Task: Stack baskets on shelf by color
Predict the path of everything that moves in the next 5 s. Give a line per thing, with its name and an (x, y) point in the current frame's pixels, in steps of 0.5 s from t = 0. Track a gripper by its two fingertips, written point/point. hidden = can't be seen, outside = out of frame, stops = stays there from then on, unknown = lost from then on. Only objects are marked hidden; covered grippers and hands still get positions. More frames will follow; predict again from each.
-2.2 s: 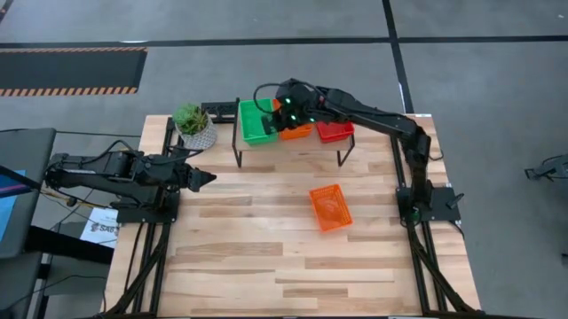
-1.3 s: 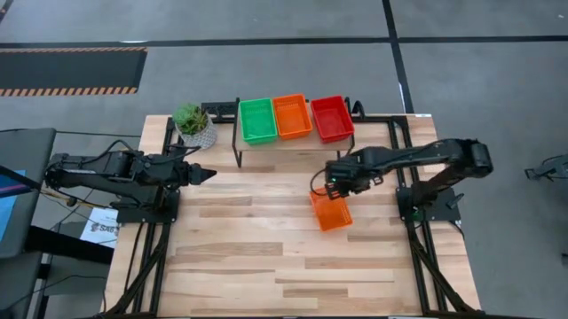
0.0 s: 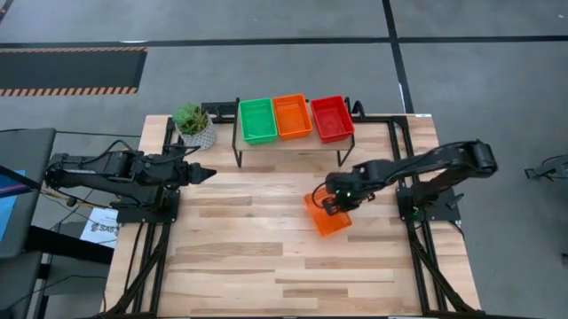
orange plastic basket: (328, 212) (308, 134) (294, 101) (293, 104) (293, 107) (290, 112) stops
robot's right gripper: (339, 211)/(339, 211) (318, 140)/(318, 140) (305, 105)/(306, 105) (304, 110)/(305, 109) (304, 109)/(307, 108) (299, 114)/(305, 113) (309, 109)/(317, 107) (333, 124)/(339, 120) (328, 126)/(334, 122) (322, 131)/(328, 127) (312, 118)/(317, 115)

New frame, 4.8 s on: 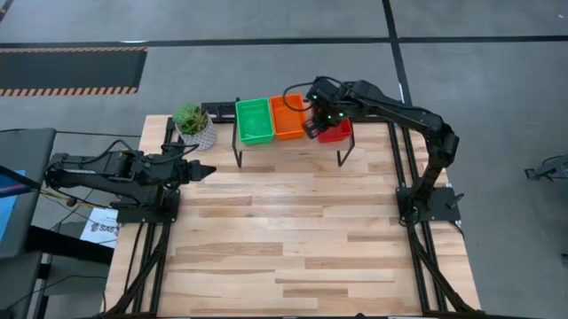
orange plastic basket: (288, 116) (288, 116) (299, 124) (298, 124) stops
orange plastic basket: (289, 118) (288, 118) (299, 126) (298, 126) stops
robot's left gripper: (210, 169)/(215, 168) (210, 169)/(215, 168) (210, 169)/(215, 168) (210, 170)/(215, 168) (210, 170)/(215, 168) (210, 169)/(215, 168) (210, 169)/(215, 168) (222, 167)/(227, 166) (211, 137)/(213, 141) (183, 136)/(186, 143) (181, 151)/(180, 159)
robot's right gripper: (317, 126)/(323, 122) (307, 116)/(312, 112) (303, 129)/(308, 124) (308, 140)/(312, 135) (314, 150)/(319, 145) (305, 147)/(309, 141) (302, 141)/(306, 135) (292, 137)/(296, 132) (344, 108)/(347, 101) (375, 133)/(379, 128) (371, 153)/(372, 148)

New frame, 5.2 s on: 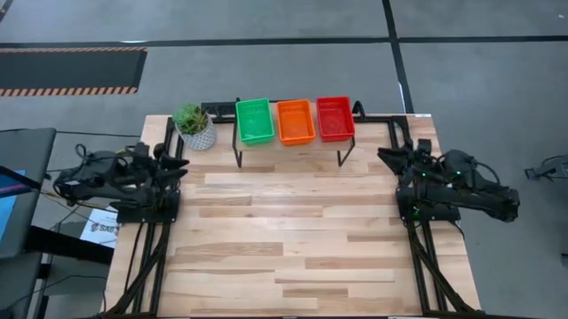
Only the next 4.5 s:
robot's left gripper: (189, 162)/(187, 170) (202, 172)/(200, 181) (221, 187)/(219, 196) (221, 182)/(220, 191) stops
robot's right gripper: (376, 153)/(377, 149) (357, 165)/(358, 162) stops

